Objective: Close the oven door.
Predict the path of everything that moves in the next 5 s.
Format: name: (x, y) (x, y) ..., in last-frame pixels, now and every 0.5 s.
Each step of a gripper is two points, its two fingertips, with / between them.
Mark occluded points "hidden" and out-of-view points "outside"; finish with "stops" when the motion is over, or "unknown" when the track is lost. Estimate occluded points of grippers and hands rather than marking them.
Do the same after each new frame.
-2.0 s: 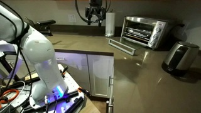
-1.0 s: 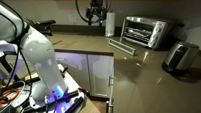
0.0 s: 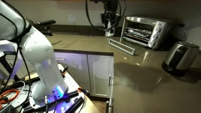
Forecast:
gripper: (112, 33)/(106, 31) (116, 37)/(116, 37) (121, 39)/(120, 39) (122, 40)/(122, 40) (127, 43)/(127, 43) (132, 47)/(132, 47) (137, 46)/(137, 46) (136, 45)/(136, 45) (136, 46)/(136, 46) (135, 49)/(134, 49) (134, 50)/(134, 50)

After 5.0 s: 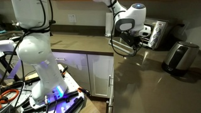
gripper: (134, 50)/(134, 50) (135, 51)/(135, 50) (135, 52)/(135, 52) (137, 51)/(137, 51) (139, 48)/(139, 48) (138, 48)/(138, 48) (138, 48)/(138, 48) (138, 48)/(138, 48) (138, 47)/(138, 47) stops

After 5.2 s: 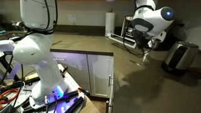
glass toaster oven door with silver handle: (128, 41) (128, 39) (129, 38) (130, 36) (131, 35) (131, 34) (132, 34) (133, 33) (133, 32) stops
gripper: (139, 44)/(139, 44) (141, 41)/(141, 41) (142, 40)/(142, 39) (143, 37)/(143, 37) (144, 35)/(144, 35) (146, 33)/(146, 33) (147, 31)/(147, 31) (148, 30)/(148, 30) (149, 29)/(149, 29) (150, 28)/(150, 28) (152, 25)/(151, 25)

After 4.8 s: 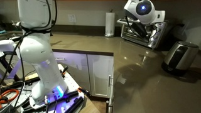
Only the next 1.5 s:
gripper: (151, 27)/(151, 27) (151, 21)/(151, 21) (152, 22)/(152, 22) (144, 30)/(144, 30)

